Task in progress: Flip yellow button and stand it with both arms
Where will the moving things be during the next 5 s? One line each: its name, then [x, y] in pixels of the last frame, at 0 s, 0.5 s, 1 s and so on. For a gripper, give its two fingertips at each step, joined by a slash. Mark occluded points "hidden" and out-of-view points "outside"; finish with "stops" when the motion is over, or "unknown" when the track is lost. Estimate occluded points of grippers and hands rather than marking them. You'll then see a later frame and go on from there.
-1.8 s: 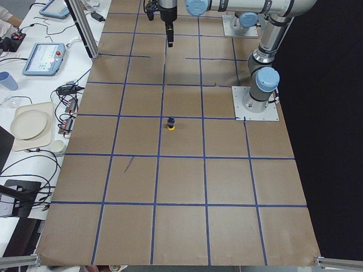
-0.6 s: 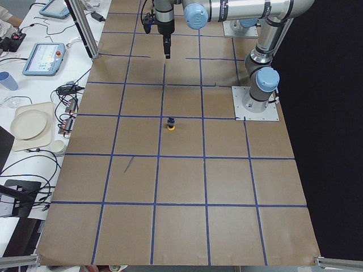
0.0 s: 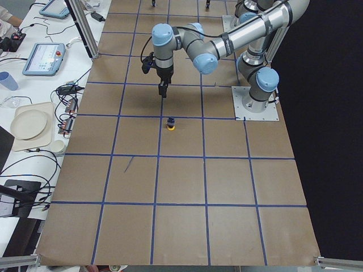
yellow push button with black body: [171, 124] [171, 124] [171, 124] [171, 123] [171, 122] [175, 101] [181, 64] hidden hidden hidden hidden
robot's left gripper: [165, 96]/[169, 83] [167, 126]/[172, 113] [167, 130]/[173, 117] [169, 129]/[173, 119] [170, 125]/[172, 121] [174, 110]/[176, 105] [181, 66]/[182, 60] [185, 20]/[185, 14] outside outside outside

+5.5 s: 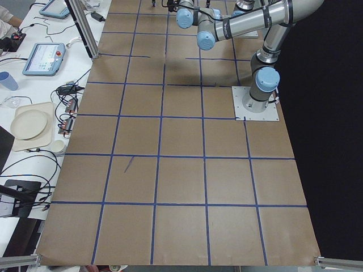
robot's left gripper: outside outside outside outside outside outside outside outside outside [179, 14]/outside [172, 34]/[170, 18]

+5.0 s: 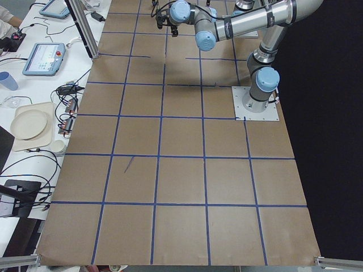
robot's left gripper: [172, 34]/[170, 17] [172, 48]/[170, 34] [176, 50]/[174, 39] [174, 44]/[174, 33] [166, 43]/[168, 32] stops
robot's right gripper: outside outside outside outside outside outside [176, 0]/outside [175, 1]/outside [175, 1]/outside [175, 1]/outside outside

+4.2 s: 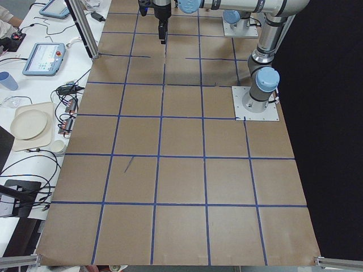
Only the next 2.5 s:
robot's right gripper: [175, 2]/outside [175, 1]/outside outside outside outside outside

